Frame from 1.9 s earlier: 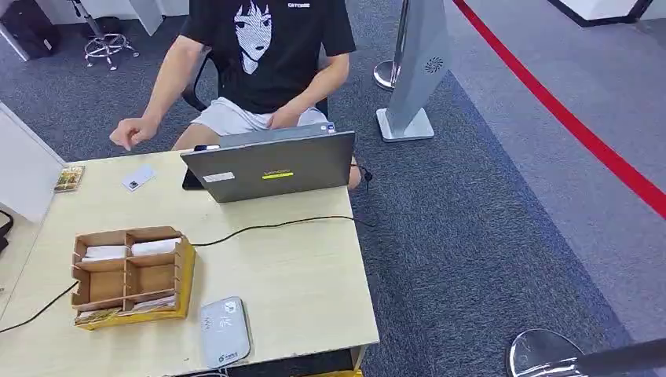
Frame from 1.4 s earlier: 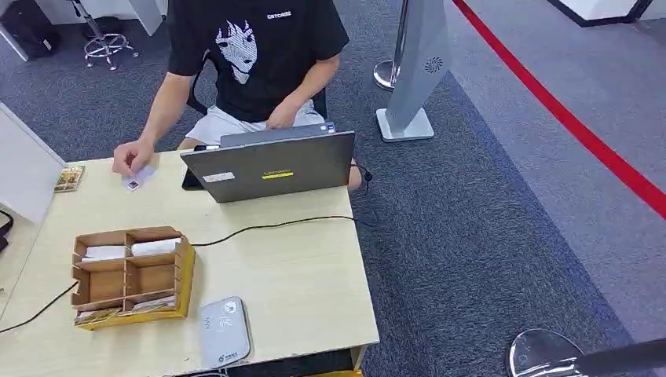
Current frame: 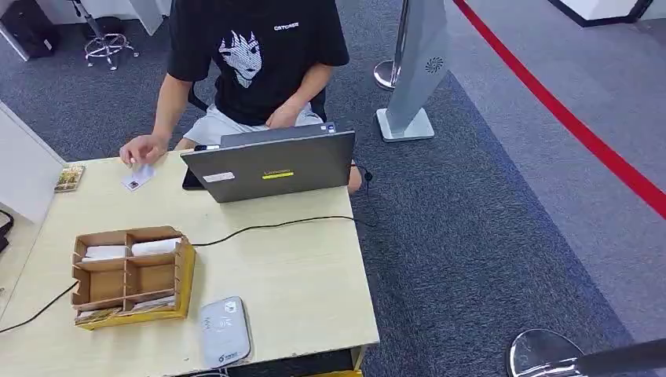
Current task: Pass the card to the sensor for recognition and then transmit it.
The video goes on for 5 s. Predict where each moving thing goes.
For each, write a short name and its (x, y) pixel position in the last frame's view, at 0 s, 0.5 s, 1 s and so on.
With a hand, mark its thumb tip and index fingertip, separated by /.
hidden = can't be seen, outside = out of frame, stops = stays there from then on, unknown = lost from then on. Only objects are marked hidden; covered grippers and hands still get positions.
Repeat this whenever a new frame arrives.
white ID card: (138, 178) (143, 176) (148, 173) (151, 166) (157, 156) (156, 155) (142, 136) (147, 138) (137, 158) (102, 203) (67, 249)
left robot hand: outside outside outside outside outside outside outside outside (27, 274)/(26, 224) (42, 270)/(39, 229) (57, 267)/(52, 233)
right robot hand: outside outside outside outside outside outside (456, 375)/(462, 349) (410, 373)/(413, 345) (383, 372)/(383, 343) outside outside
human hand on the left: (147, 161)/(138, 164) (156, 159)/(148, 165) (163, 155)/(156, 166) (163, 150)/(157, 161) (165, 147)/(158, 156) (164, 144)/(157, 154) (144, 125)/(137, 130) (148, 126)/(141, 131) (141, 143)/(132, 148) (114, 185)/(103, 191) (88, 227)/(74, 234)

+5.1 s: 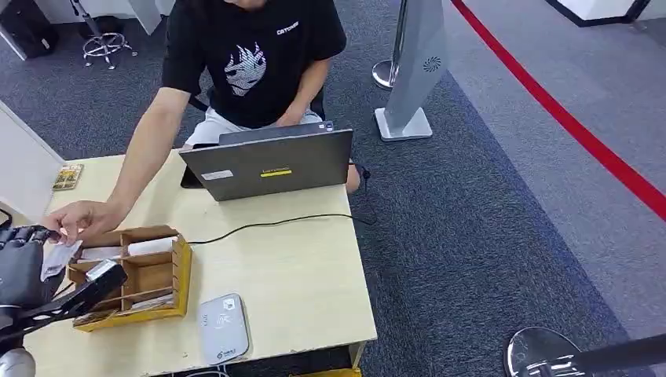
white ID card: (60, 258) (59, 255) (149, 277) (189, 298) (221, 316) (205, 306) (129, 259) (104, 254) (94, 235) (111, 177) (124, 185)
left robot hand: (60, 267)/(54, 234) (58, 259)/(60, 250) (145, 283)/(150, 272) (190, 303)/(193, 291) (226, 319)/(229, 308) (210, 310)/(213, 299) (129, 263)/(131, 252) (98, 261)/(100, 248) (84, 270)/(84, 236) (94, 273)/(86, 205) (126, 282)/(124, 214)
human hand on the left: (83, 235)/(69, 243) (108, 192)/(99, 198) (119, 175)/(111, 174) (118, 174)/(111, 174) (118, 174)/(110, 174) (119, 175)/(111, 175) (118, 188)/(112, 191) (92, 225)/(98, 242) (87, 220)/(86, 230) (101, 181)/(94, 188) (107, 192)/(101, 197)

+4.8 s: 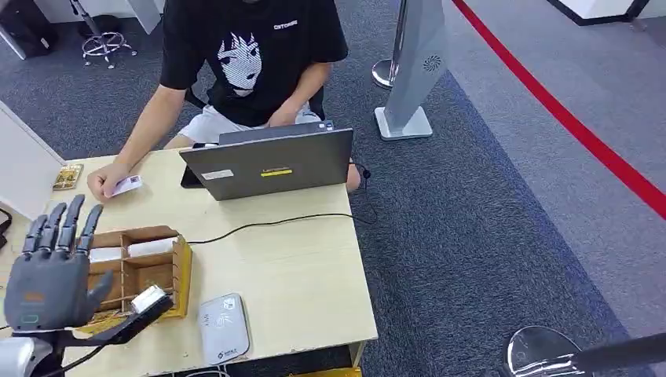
white ID card: (125, 185) (122, 183) (121, 184) (121, 184) (121, 184) (121, 184) (121, 184) (121, 185) (123, 185) (130, 191) (149, 214)
left robot hand: (109, 274)/(100, 205) (152, 295)/(159, 227) (169, 327)/(188, 261) (163, 344)/(179, 278) (142, 347)/(144, 280) (119, 343)/(112, 276) (114, 340)/(104, 275) (120, 335)/(110, 272) (137, 331)/(128, 268) (151, 327)/(142, 265) (152, 325)/(142, 265)
human hand on the left: (109, 193)/(102, 198) (104, 191)/(100, 197) (103, 191)/(99, 197) (103, 191)/(99, 197) (103, 192)/(99, 198) (103, 192)/(99, 198) (103, 192)/(99, 198) (104, 192)/(99, 198) (106, 194)/(98, 197) (115, 201)/(105, 205) (142, 224)/(133, 241)

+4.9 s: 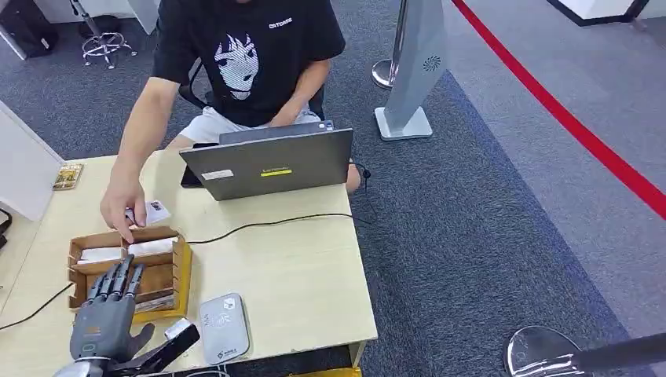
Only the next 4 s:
yellow patterned card: (153, 304) (153, 304) (153, 304) (142, 287) (131, 270) (123, 260) (103, 239) (85, 207) (71, 175)
left robot hand: (151, 325)/(142, 265) (154, 325)/(146, 266) (147, 308)/(149, 297) (138, 291)/(139, 279) (129, 274)/(130, 262) (123, 262)/(125, 252) (111, 251)/(108, 227) (87, 248)/(69, 241) (62, 252)/(26, 273)
human hand on the left: (142, 224)/(132, 242) (142, 225)/(137, 237) (140, 225)/(137, 236) (131, 206)/(131, 217) (121, 187)/(124, 197) (113, 184)/(121, 196) (101, 207)/(104, 219) (87, 194)/(84, 204) (76, 164)/(66, 172)

